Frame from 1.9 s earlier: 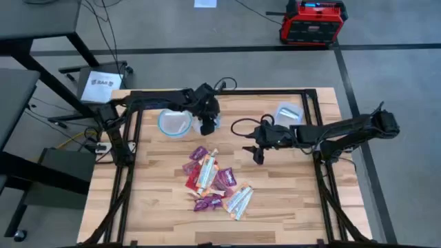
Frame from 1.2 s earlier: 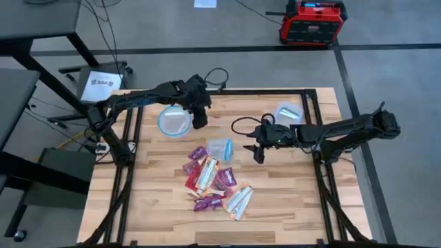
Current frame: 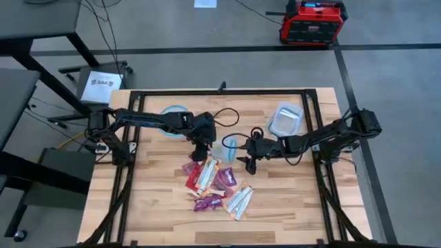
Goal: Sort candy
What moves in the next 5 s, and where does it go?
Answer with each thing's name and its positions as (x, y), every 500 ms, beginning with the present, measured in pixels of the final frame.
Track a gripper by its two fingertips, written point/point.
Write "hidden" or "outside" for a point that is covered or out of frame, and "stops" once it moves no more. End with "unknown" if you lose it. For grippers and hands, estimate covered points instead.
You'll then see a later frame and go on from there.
small clear container with blue lid: (224, 150) (225, 151) (229, 151) (230, 149) (231, 147) stops
left gripper: (211, 149)/(212, 145) (214, 149)/(215, 145) (218, 154)/(219, 147) (217, 149)/(219, 144) (217, 145)/(218, 141) (218, 146)/(219, 141) (219, 146)/(220, 140) (223, 147)/(224, 140) (232, 136)/(232, 129) (236, 142)/(237, 135) (238, 144)/(240, 138)
right gripper: (236, 158)/(238, 147) (236, 156)/(238, 146) (236, 156)/(238, 146) (237, 156)/(239, 146) (238, 156)/(240, 146) (236, 153)/(239, 142) (234, 148)/(237, 137) (232, 143)/(235, 132) (242, 146)/(246, 136) (248, 149)/(252, 139) (248, 153)/(250, 143)

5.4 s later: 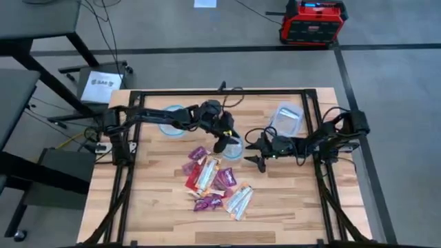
left gripper: (239, 143)/(241, 138) (239, 147)/(240, 141) (240, 151)/(240, 144) (236, 157)/(237, 149) (234, 158)/(236, 151) (236, 158)/(237, 152) (237, 158)/(239, 152) (237, 158)/(238, 152) stops
right gripper: (243, 158)/(245, 147) (243, 158)/(245, 147) (243, 158)/(245, 147) (243, 160)/(245, 150) (243, 164)/(244, 154) (242, 167)/(243, 157) (241, 170)/(242, 159) (241, 171)/(242, 161) (242, 171)/(241, 161) (242, 170)/(241, 161) (244, 165)/(243, 155)

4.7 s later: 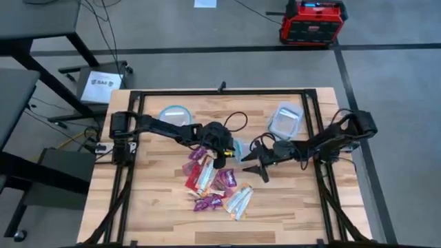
small clear container with blue lid: (238, 150) (237, 150) (237, 150) (236, 145) (232, 146) (225, 147) (220, 147) (225, 144) (233, 141) (231, 140) (230, 140)
left gripper: (234, 157)/(236, 150) (236, 155)/(237, 148) (238, 153)/(239, 146) (241, 147)/(243, 142) (243, 145)/(244, 139) (220, 141)/(219, 134) (218, 144)/(217, 137) (226, 143)/(227, 137) stops
right gripper: (242, 170)/(240, 161) (246, 161)/(245, 152) (249, 152)/(250, 143) (246, 155)/(248, 146) (245, 157)/(246, 149) (240, 149)/(240, 141) (234, 148)/(234, 140) (234, 153)/(237, 144) (243, 151)/(246, 142) (247, 145)/(249, 136) (238, 145)/(239, 134)

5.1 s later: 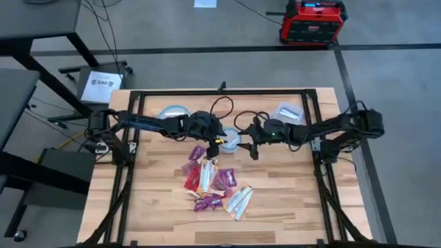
left gripper: (228, 142)/(227, 136) (228, 142)/(227, 136) (227, 143)/(227, 136) (230, 144)/(229, 138) (232, 144)/(232, 138) (233, 144)/(233, 138) (235, 145)/(235, 138) (238, 146)/(238, 139) (241, 147)/(242, 140) (234, 149)/(234, 143) (228, 152)/(227, 146)
right gripper: (236, 145)/(237, 134) (239, 146)/(240, 135) (242, 147)/(243, 136) (246, 155)/(247, 145) (241, 157)/(242, 147) (234, 159)/(235, 149) (234, 160)/(235, 150) (239, 161)/(239, 152) (244, 162)/(243, 153) (246, 156)/(246, 147) (243, 150)/(245, 142)

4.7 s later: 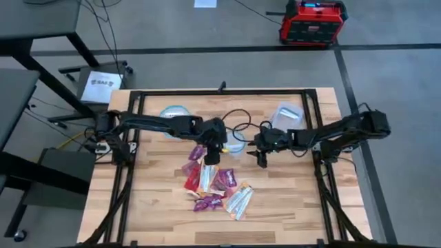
small clear container with blue lid: (234, 143) (232, 140) (233, 136) (235, 132) (237, 129) (237, 127) (238, 127) (240, 126) (240, 126) (240, 128) (239, 130)
left gripper: (229, 152)/(228, 145) (227, 153)/(226, 147) (228, 147)/(227, 141) (229, 140)/(227, 134) (230, 135)/(229, 129) (235, 135)/(236, 128) (238, 134)/(239, 128) (240, 133)/(241, 127) (241, 133)/(242, 127) (242, 134)/(242, 128) (243, 136)/(244, 130)
right gripper: (246, 153)/(247, 144) (240, 149)/(243, 141) (242, 149)/(244, 141) (243, 149)/(245, 142) (243, 150)/(245, 142) (237, 152)/(238, 144) (238, 149)/(240, 142) stops

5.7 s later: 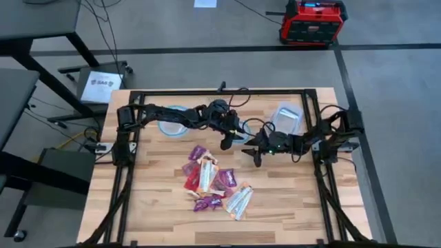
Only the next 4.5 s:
small clear container with blue lid: (238, 133) (238, 133) (242, 135) (237, 137) (237, 138) (240, 136) (247, 136) stops
left gripper: (245, 138)/(245, 132) (245, 138)/(245, 133) (247, 139)/(248, 134) (244, 142)/(244, 136) (228, 145)/(228, 138) (226, 141)/(226, 136) (225, 142)/(225, 136) (232, 134)/(232, 128) (242, 137)/(243, 131) (244, 146)/(244, 140)
right gripper: (241, 150)/(244, 144) (242, 150)/(245, 143) (243, 155)/(243, 149) (246, 154)/(245, 148) (244, 137)/(245, 130) (243, 144)/(245, 137) (248, 146)/(249, 139) (257, 156)/(259, 147) (255, 154)/(259, 147) (254, 145)/(259, 138)

